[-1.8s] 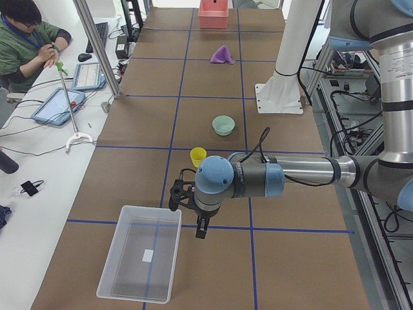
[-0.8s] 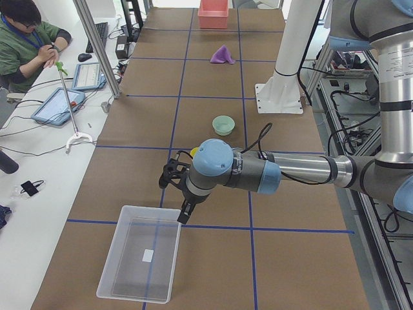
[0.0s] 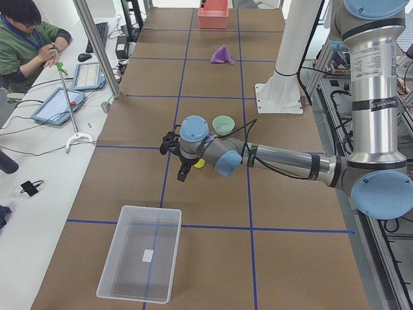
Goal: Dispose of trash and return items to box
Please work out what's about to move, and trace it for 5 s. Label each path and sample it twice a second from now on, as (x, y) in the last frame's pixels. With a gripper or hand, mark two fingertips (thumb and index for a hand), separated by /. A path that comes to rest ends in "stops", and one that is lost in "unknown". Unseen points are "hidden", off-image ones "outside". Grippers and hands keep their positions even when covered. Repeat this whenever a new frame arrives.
yellow cup: (198, 157) (198, 157) (198, 157) (198, 155) (194, 158) (180, 174) (158, 204) (151, 229) (151, 239) stops
robot's left gripper: (182, 178)/(191, 160) (193, 171)/(198, 155) (190, 168)/(194, 155) (193, 164)/(195, 159) (194, 158)/(195, 158) (179, 176)/(179, 175) (151, 208)/(151, 208) (139, 242)/(140, 241) (148, 241)/(149, 241) (145, 240)/(151, 231) (135, 216)/(148, 197)

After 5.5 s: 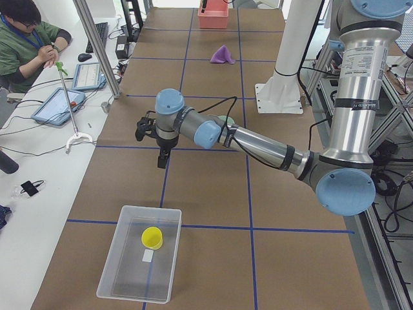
light green bowl: (223, 125) (223, 125) (223, 125) (223, 125) (223, 125) (223, 125) (220, 124) (212, 121) (199, 129) (171, 164) (144, 199)
hand on the left: (51, 46)/(54, 50) (47, 52)/(50, 57) (43, 58)/(46, 63) (38, 67)/(41, 71) (33, 77)/(35, 81) (34, 78)/(36, 82) (36, 77)/(38, 81) (38, 73)/(40, 78) (39, 71)/(41, 75) stops
robot's left gripper: (161, 170)/(167, 151) (195, 138)/(196, 122) (215, 131)/(216, 118) (223, 132)/(223, 120) (223, 132)/(223, 120) (222, 137)/(223, 126) (221, 132)/(222, 126) (214, 128)/(214, 128) (201, 127)/(201, 127) (173, 151)/(173, 151) (138, 205)/(138, 205)

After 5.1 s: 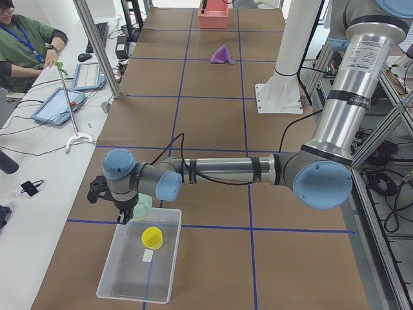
light green bowl: (138, 207) (137, 214) (137, 221) (137, 225) stops
hand on the left: (40, 70)/(42, 74) (43, 66)/(46, 70) (46, 62)/(49, 65) (45, 63)/(49, 67) (41, 69)/(44, 73) (37, 75)/(39, 80) (32, 81)/(33, 86) (28, 86)/(27, 93) (20, 88)/(21, 96) (12, 91)/(15, 99) (9, 92)/(14, 100)
hand on the right: (45, 61)/(44, 68) (45, 61)/(44, 68) (45, 61)/(44, 68) (45, 61)/(44, 68) (45, 61)/(44, 68) (45, 61)/(44, 68) (44, 61)/(44, 68) (43, 59)/(43, 65) (34, 37)/(32, 38) (24, 15)/(20, 11) (15, 15)/(11, 7)
robot's left gripper: (131, 216)/(131, 215) (123, 241)/(123, 241) (126, 235)/(126, 235) (130, 231)/(130, 231) (126, 234)/(131, 226) (120, 219)/(130, 199) (140, 199)/(148, 179) (175, 197)/(180, 176) (186, 204)/(191, 182) stops
robot's right gripper: (203, 15)/(203, 9) (202, 15)/(202, 9) (202, 15)/(202, 10) (202, 15)/(202, 10) (202, 15)/(201, 10) (201, 15)/(201, 10) (203, 20)/(204, 16) (208, 29)/(209, 24) (214, 45)/(216, 38) (221, 51)/(222, 44) (224, 52)/(225, 48)

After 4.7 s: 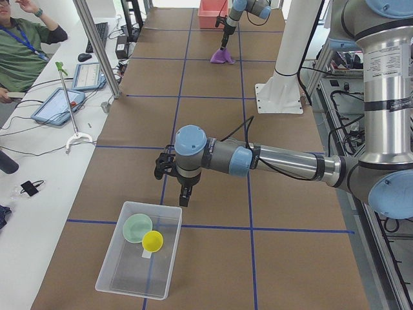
purple cloth: (223, 56) (222, 54) (220, 49) (214, 32) (209, 14) (209, 7) (213, 7) (216, 8) (215, 12) stops
hand on the left: (9, 92)/(13, 100) (9, 92)/(14, 100) (10, 92)/(15, 101) (9, 93)/(14, 101) (9, 94)/(14, 101) (9, 95)/(13, 102) (9, 95)/(13, 103) (8, 96)/(12, 103) (9, 96)/(13, 104) (17, 84)/(21, 92) (27, 69)/(31, 76)
hand on the right: (21, 6)/(16, 1) (17, 13)/(13, 6) (21, 8)/(18, 2) (23, 9)/(19, 2) (24, 10)/(20, 2) (24, 10)/(20, 3) (23, 10)/(19, 3) (23, 10)/(19, 4) (28, 9)/(24, 2) (34, 20)/(31, 17) (39, 36)/(38, 37)
robot's left gripper: (185, 203)/(190, 181) (185, 203)/(190, 182) (185, 204)/(191, 183) (188, 208)/(193, 186) (188, 209)/(193, 187) (188, 209)/(193, 187) (188, 208)/(193, 186) (187, 208)/(192, 186) (187, 208)/(192, 186) (188, 209)/(193, 187) (192, 212)/(197, 190)
robot's right gripper: (222, 51)/(223, 44) (225, 51)/(225, 49) (223, 44)/(223, 43) (216, 22)/(216, 22) (209, 3)/(208, 3) outside (214, 2)/(214, 2) outside (215, 2)/(215, 1) (206, 3)/outside (203, 4)/outside

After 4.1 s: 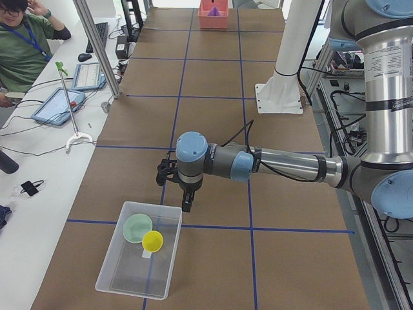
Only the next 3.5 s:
hand on the left: (9, 96)/(14, 104) (20, 80)/(24, 88) (30, 65)/(34, 72) (41, 50)/(44, 55) (50, 45)/(53, 50) stops
hand on the right: (30, 9)/(26, 2) (35, 25)/(33, 22) (41, 41)/(40, 42) (46, 56)/(47, 63) stops
robot's left gripper: (188, 208)/(193, 187) (189, 209)/(193, 188) (194, 214)/(200, 192) (196, 218)/(202, 195) stops
robot's right gripper: (213, 3)/(213, 2) (204, 2)/outside (204, 3)/outside (207, 1)/outside (207, 1)/outside stops

